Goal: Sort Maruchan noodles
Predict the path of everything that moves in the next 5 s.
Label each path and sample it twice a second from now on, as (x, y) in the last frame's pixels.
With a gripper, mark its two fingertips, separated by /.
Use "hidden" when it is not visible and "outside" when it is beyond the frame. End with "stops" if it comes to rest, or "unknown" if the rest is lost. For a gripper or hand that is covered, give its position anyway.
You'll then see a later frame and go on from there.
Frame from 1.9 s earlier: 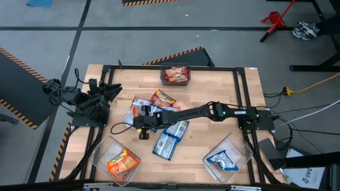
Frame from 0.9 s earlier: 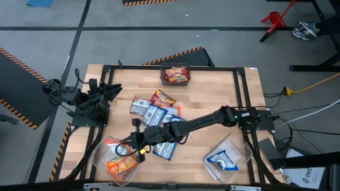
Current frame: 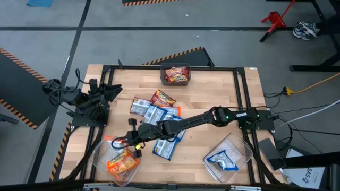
orange noodle packet: (115, 144) (114, 147) (112, 149) (110, 150) stops
blue noodle packet: (154, 116) (154, 116) (154, 116) (154, 116) (154, 116) (154, 115) (153, 115) (157, 117) (164, 121) (185, 141) (201, 150)
robot's right gripper: (119, 142)/(119, 142) (120, 144)/(119, 143) (120, 150)/(118, 141) (137, 128)/(138, 118) (150, 134)/(151, 121) (155, 132)/(156, 119) (156, 124)/(157, 121) (152, 124)/(152, 123) (162, 119)/(162, 119) (183, 138)/(183, 138) (200, 154)/(200, 154)

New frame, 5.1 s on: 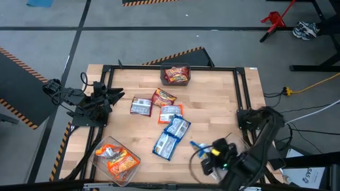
blue noodle packet: (204, 151) (227, 147) (233, 144) (233, 146) (233, 148) stops
blue noodle packet: (177, 127) (177, 127) (177, 127) (177, 127) (177, 127) (177, 127) (177, 127) (176, 128) (175, 129) (177, 127) (190, 133)
robot's right gripper: (206, 153)/(206, 153) (232, 148)/(232, 148) (240, 143)/(240, 143) (241, 147)/(243, 145) (223, 154)/(229, 146) (189, 133)/(195, 123) (184, 125)/(190, 115) (182, 129)/(187, 120) (183, 125)/(183, 124) (181, 123)/(181, 123) (190, 133)/(190, 133)

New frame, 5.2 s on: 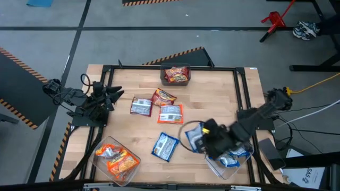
blue noodle packet: (197, 137) (214, 147) (223, 156) (221, 161) (219, 161) hidden hidden (218, 162) stops
robot's right gripper: (200, 137)/(200, 137) (222, 151)/(222, 151) (232, 156)/(232, 156) (231, 163)/(231, 163) (221, 164)/(221, 164) (219, 173)/(220, 170) (209, 176)/(211, 165) (180, 149)/(182, 138) (174, 148)/(175, 136) (174, 143)/(175, 136) (175, 140)/(175, 140)

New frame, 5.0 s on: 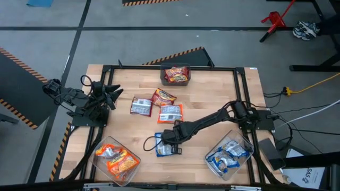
blue noodle packet: (165, 144) (166, 144) (166, 143) (166, 142) (166, 139) (175, 138) (196, 139) (222, 140) (233, 142) (233, 143) (231, 144)
robot's right gripper: (175, 140)/(175, 140) (172, 145)/(171, 136) (174, 144)/(171, 132) (173, 140)/(172, 138) (172, 138)/(172, 138) (182, 136)/(182, 136) (200, 141)/(200, 141) (235, 140)/(235, 140) (250, 141)/(250, 141) (242, 137)/(242, 137) (234, 145)/(235, 145)

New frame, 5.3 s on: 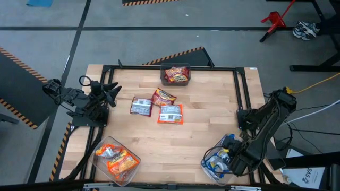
orange noodle packet: (171, 114) (171, 114) (171, 114) (171, 114) (171, 114) (171, 114) (171, 113) (171, 112) (148, 114) (130, 130) (122, 144)
robot's left gripper: (118, 83)/(122, 86) (118, 83)/(122, 86) (118, 83)/(122, 86) (120, 85)/(123, 89) (121, 87)/(124, 91) (121, 89)/(124, 93) stops
robot's right gripper: (231, 150)/(232, 148) (227, 157)/(231, 152) (232, 153)/(236, 148) (203, 124)/(207, 119) (179, 115)/(185, 107) (175, 113)/(181, 102) (176, 112)/(180, 106) (176, 109)/(176, 109) (155, 104)/(155, 104) (136, 121)/(136, 121) (124, 139)/(124, 139)

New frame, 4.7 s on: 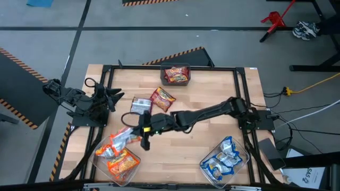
orange noodle packet: (124, 140) (121, 147) (117, 155) (116, 158) (116, 158) stops
robot's left gripper: (122, 90)/(124, 93) (122, 90)/(124, 93) (122, 90)/(124, 93) (122, 90)/(124, 93) (122, 90)/(124, 93) (124, 94)/(126, 97) (124, 95)/(126, 98) (124, 95)/(126, 98) (126, 101)/(127, 104) (133, 119)/(134, 120) (130, 133)/(130, 133)
robot's right gripper: (130, 131)/(130, 131) (121, 144)/(121, 144) (118, 151)/(118, 151) (120, 152)/(119, 151) (121, 155)/(118, 147) (119, 153)/(117, 146) (122, 142)/(121, 136) (126, 144)/(126, 143) (126, 151)/(126, 151) (149, 121)/(149, 121) (158, 116)/(158, 116)

